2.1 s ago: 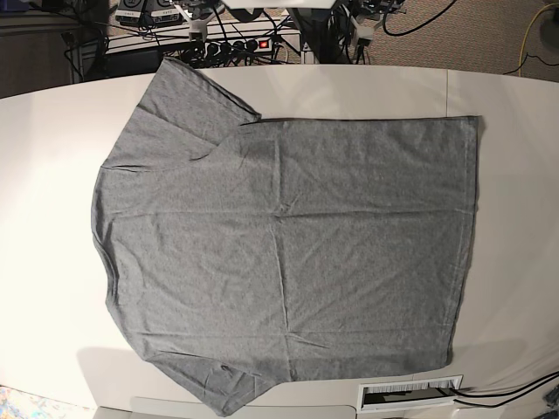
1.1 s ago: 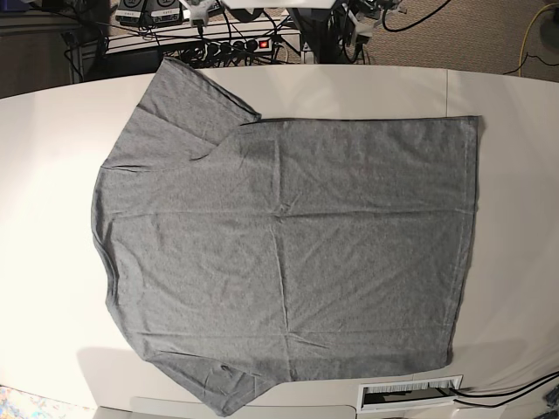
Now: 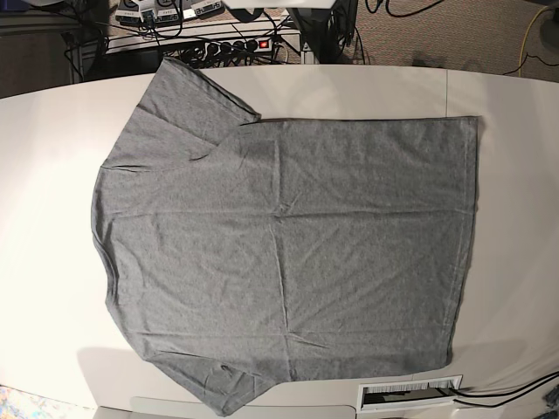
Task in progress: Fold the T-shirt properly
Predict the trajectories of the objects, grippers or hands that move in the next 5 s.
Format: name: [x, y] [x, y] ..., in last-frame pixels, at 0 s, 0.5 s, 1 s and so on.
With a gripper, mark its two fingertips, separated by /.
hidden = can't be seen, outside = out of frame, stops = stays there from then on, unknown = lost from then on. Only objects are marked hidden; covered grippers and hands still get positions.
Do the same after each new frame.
robot's left gripper: outside outside outside [465, 4]/[464, 4] [464, 28]/[464, 27] [454, 62]/[453, 61] [430, 95]/[429, 93] [457, 134]/[450, 117] [462, 125]/[456, 109] [442, 138]/[438, 123] [453, 135]/[452, 134]
robot's right gripper: outside outside outside [132, 10]/[131, 10] [130, 21]/[130, 22] [110, 52]/[109, 53] [105, 78]/[105, 79] [105, 79]/[102, 85] stops

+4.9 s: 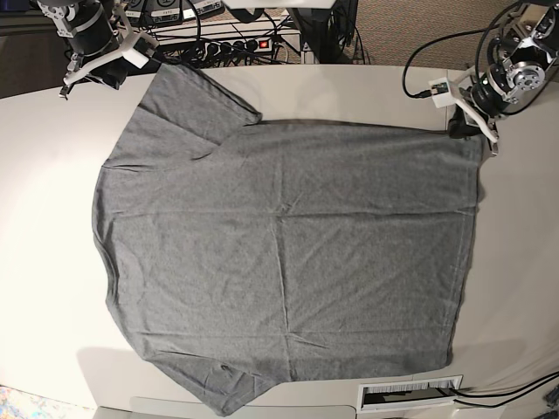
grey T-shirt: [279, 242] [280, 237] [280, 237] [280, 237] [280, 237] [280, 237] [280, 237] [280, 237] [281, 230] [283, 221] [283, 225]
robot's left gripper: [448, 134]/[448, 133] [437, 118]/[437, 117] [436, 118]/[436, 117] [435, 118]/[435, 117] [434, 119]/[434, 118] [434, 118]/[434, 117] [433, 118]/[433, 117] [433, 118]/[433, 117] [432, 96]/[432, 95] [437, 86]/[436, 85] [438, 115]/[438, 115]
robot's right gripper: [108, 79]/[104, 85] [126, 60]/[116, 78] [157, 44]/[148, 63] [158, 51]/[150, 68] [167, 60]/[158, 77] [171, 47]/[163, 64] [169, 51]/[161, 67] [164, 62]/[163, 64] [158, 51]/[158, 52] [143, 53]/[142, 54] [124, 71]/[123, 73]

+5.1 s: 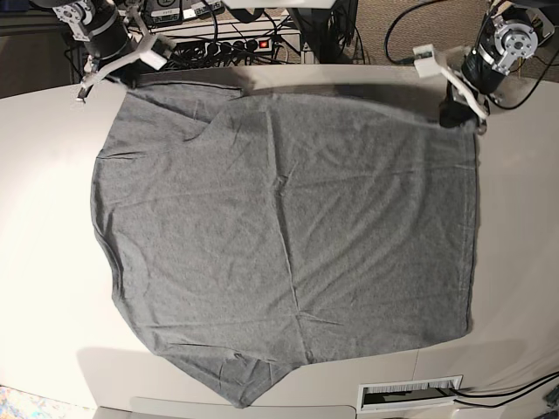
grey T-shirt: [283, 227] [281, 238] [282, 242] [283, 246] [286, 261] [288, 271] stops
robot's left gripper: [439, 125]/[439, 124] [439, 173]/[439, 172] [436, 176]/[435, 175] [434, 190]/[434, 189] [428, 227]/[428, 226] [437, 248]/[436, 247] [436, 247]/[435, 246] [433, 247]/[432, 246] [417, 247]/[417, 246] [423, 258]/[414, 248] [401, 231]/[401, 231]
robot's right gripper: [121, 81]/[120, 82] [127, 116]/[126, 117] [122, 154]/[121, 156] [105, 202]/[103, 203] [82, 243]/[81, 244] [101, 266]/[99, 267] [123, 280]/[122, 281] [110, 273]/[109, 274] [101, 272]/[99, 273] [97, 269]/[84, 278] [135, 256]/[135, 256]

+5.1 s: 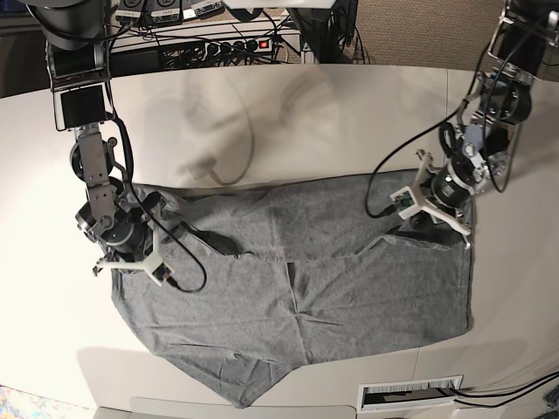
grey T-shirt: [288, 271] [287, 271] [282, 266] [279, 258] [278, 245] [276, 230] [275, 215] [275, 201] [274, 191] [273, 185] [272, 183]
robot's left gripper: [412, 232]/[412, 231] [437, 213]/[437, 212] [445, 197]/[444, 196] [449, 176]/[449, 175] [457, 165]/[457, 164] [459, 136]/[459, 135] [466, 119]/[466, 118] [466, 113]/[466, 112] [476, 106]/[476, 105] [481, 121]/[481, 120] [488, 189]/[488, 188]
robot's right gripper: [140, 246]/[140, 247] [142, 224]/[142, 224] [118, 210]/[117, 210] [113, 197]/[113, 197] [110, 183]/[110, 184] [104, 164]/[103, 164] [101, 147]/[100, 147] [101, 130]/[101, 131] [102, 110]/[102, 110] [99, 113]/[99, 113] [91, 147]/[91, 147]

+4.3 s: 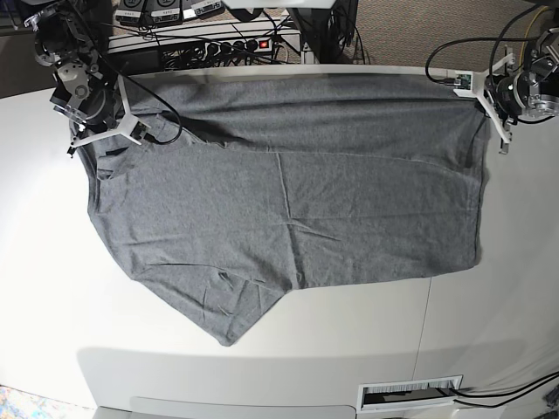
robot's left gripper: [476, 110]/[476, 109] [486, 146]/[486, 146] [494, 250]/[493, 249] [478, 278]/[466, 271] [487, 280]/[472, 273] [487, 282]/[472, 275] [477, 275]/[463, 265] [490, 282]/[475, 275] [516, 271]/[501, 265] [518, 285]/[502, 280] [502, 286]/[487, 282]
robot's right gripper: [101, 112]/[101, 112] [93, 129]/[92, 129] [56, 185]/[56, 185] [48, 191]/[37, 196] [44, 198]/[29, 205] [44, 198]/[30, 205] [45, 198]/[30, 205] [45, 198]/[30, 205] [45, 198]/[30, 205] [45, 198]/[30, 205] [58, 214]/[44, 221]

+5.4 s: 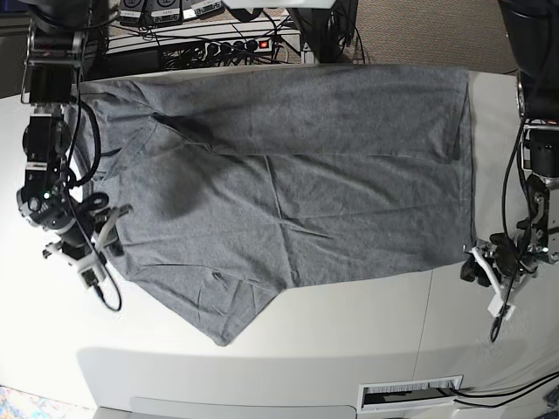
robot's left gripper: [477, 286]/[462, 281] [489, 259]/[474, 255] [474, 260]/[459, 257] [477, 269]/[462, 266] [473, 250]/[458, 246] [468, 262]/[454, 258] [473, 262]/[459, 256] [453, 255]/[449, 254] [454, 257]/[452, 256] [447, 255]/[445, 254] [447, 251]/[445, 250]
robot's right gripper: [118, 241]/[103, 248] [109, 252]/[95, 258] [109, 251]/[95, 258] [109, 251]/[95, 257] [109, 250]/[95, 257] [109, 250]/[94, 257] [108, 249]/[94, 256] [108, 249]/[94, 256] [106, 268]/[92, 275] [106, 300]/[92, 303] [131, 294]/[117, 299]

